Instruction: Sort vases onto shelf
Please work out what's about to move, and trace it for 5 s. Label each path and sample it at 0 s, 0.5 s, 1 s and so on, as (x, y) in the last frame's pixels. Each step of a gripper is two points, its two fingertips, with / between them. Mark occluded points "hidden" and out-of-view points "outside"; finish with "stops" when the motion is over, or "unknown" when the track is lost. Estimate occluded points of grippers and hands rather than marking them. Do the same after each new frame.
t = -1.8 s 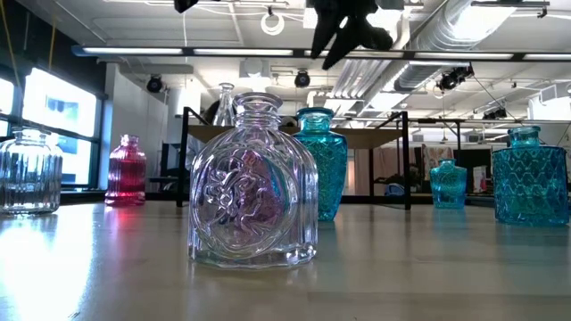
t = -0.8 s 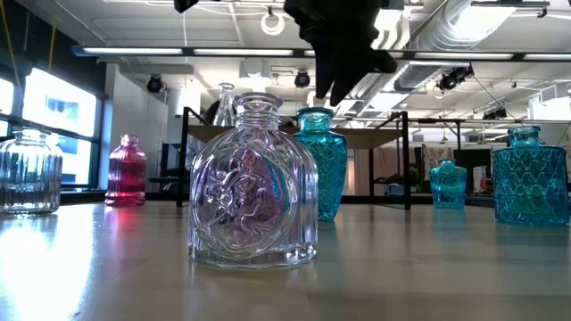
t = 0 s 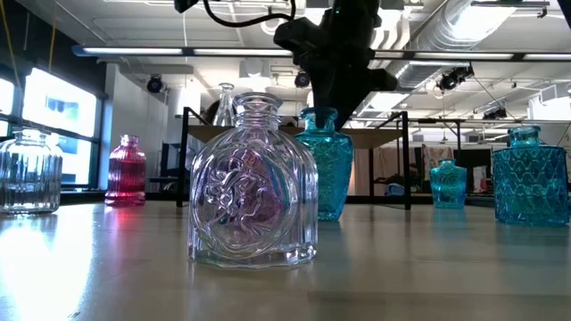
teal textured tapered glass vase: (322, 165) (325, 164) (316, 131) (314, 80) (332, 58) (342, 69) (352, 81) (361, 92) (364, 104) stops
robot's right gripper: (323, 128)/(333, 131) (328, 128)/(329, 128) (320, 96)/(320, 96) (314, 45)/(314, 45) (329, 28)/(329, 28) (344, 53)/(344, 53) (361, 68)/(361, 68) (363, 74)/(364, 74) (365, 86)/(365, 86) (363, 90)/(364, 90) (364, 91)/(364, 91)

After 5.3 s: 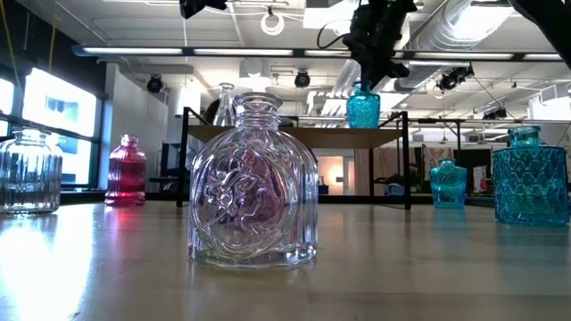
robot's left gripper: (226, 8)/(226, 2) (226, 8)/(226, 2) (226, 8)/(226, 2) (226, 8)/(226, 2) (226, 8)/(226, 2) (226, 8)/(226, 2) (212, 15)/(212, 10) (183, 33)/(183, 27) (153, 72)/(153, 69) (136, 110)/(137, 109) (133, 117)/(135, 117)
robot's right gripper: (363, 90)/(365, 92) (365, 93)/(368, 94) (363, 93)/(370, 96) (363, 92)/(370, 96) (363, 81)/(369, 85) (366, 74)/(372, 78) (359, 63)/(365, 68) (342, 42)/(349, 49) (334, 26)/(341, 34) (331, 16)/(338, 24) (331, 13)/(338, 21)

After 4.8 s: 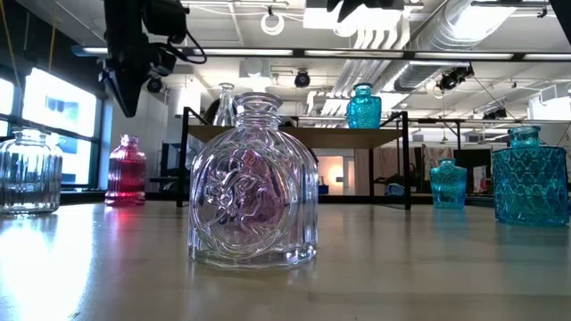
light purple ribbed glass vase: (127, 170) (127, 170) (127, 170) (129, 171) (131, 171) (131, 171) (129, 171) (124, 169) (127, 159) (125, 145) (140, 111)
robot's left gripper: (130, 116)/(132, 115) (133, 121)/(135, 121) (134, 123)/(136, 123) (127, 136)/(129, 136) (132, 135)/(135, 134) (136, 138)/(138, 138) (134, 145)/(136, 145) (126, 142)/(126, 142) (128, 126)/(128, 126) (122, 111)/(123, 110) (130, 76)/(131, 76)
robot's right gripper: (331, 13)/(338, 21) (331, 13)/(338, 21) (331, 13)/(338, 21) (331, 13)/(338, 21) (331, 13)/(338, 21) (329, 12)/(336, 21) (329, 12)/(336, 21) (329, 12)/(336, 21) (329, 12)/(336, 21) (326, 8)/(339, 25) (306, 0)/(316, 18)

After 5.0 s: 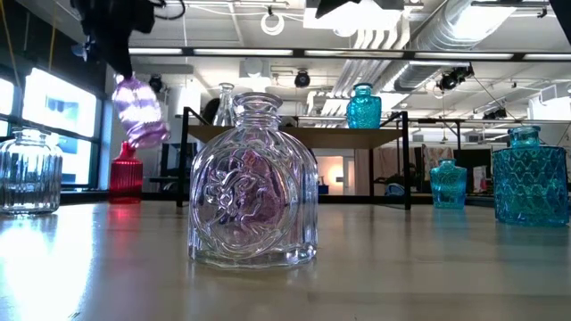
light purple ribbed glass vase: (140, 111) (187, 59) (217, 54) (241, 37) (256, 31) (270, 25) (275, 24) (277, 24) (281, 26) (293, 16) (321, 3)
robot's left gripper: (130, 76)/(131, 76) (168, 28)/(168, 27) (197, 30)/(198, 29) (220, 10)/(220, 8) (239, 3)/(239, 2) outside outside (250, 5)/(252, 1) (250, 7)/(252, 0) outside outside
robot's right gripper: (306, 0)/(316, 18) outside/(288, 10) outside/(272, 5) outside/(267, 3) (263, 0)/(269, 12) (259, 14)/(266, 24) (260, 23)/(267, 31) (262, 23)/(269, 33) (267, 27)/(275, 37) (280, 17)/(289, 27) outside

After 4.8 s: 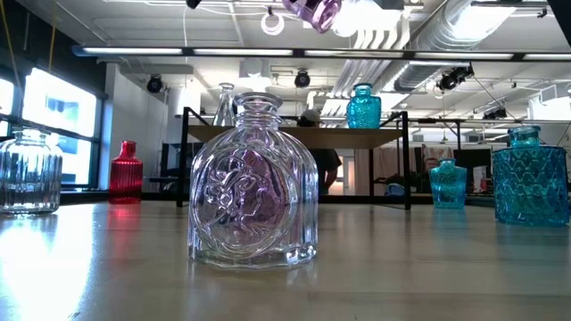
light purple ribbed glass vase: (309, 4) (339, 2) (347, 12) (345, 27) (339, 52) (341, 67) (337, 83) (332, 96) (325, 100) (323, 103) (323, 106)
robot's left gripper: outside outside outside (238, 4)/outside (237, 5)/outside stops
robot's right gripper: (294, 2)/(304, 11) outside (337, 16)/(345, 21) (329, 27)/(338, 38) (319, 48)/(331, 60) (324, 62)/(341, 69) (314, 78)/(334, 84) (313, 91)/(333, 96) (309, 97)/(328, 100) (311, 103)/(330, 107) (307, 103)/(326, 107)

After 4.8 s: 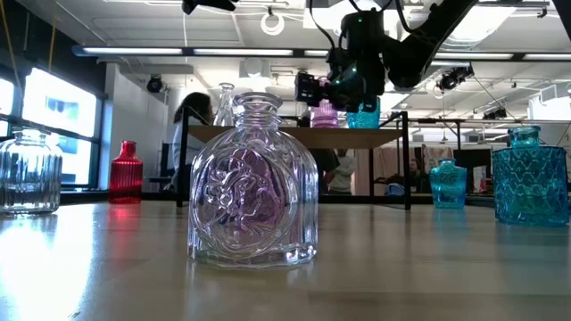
robot's right gripper: (310, 103)/(329, 107) (307, 104)/(325, 108) (307, 108)/(325, 112) (306, 109)/(324, 113) (305, 112)/(326, 117) (305, 108)/(325, 114) (303, 107)/(323, 114) (302, 108)/(324, 116) (303, 96)/(325, 104) (298, 77)/(320, 84) (295, 48)/(317, 53)

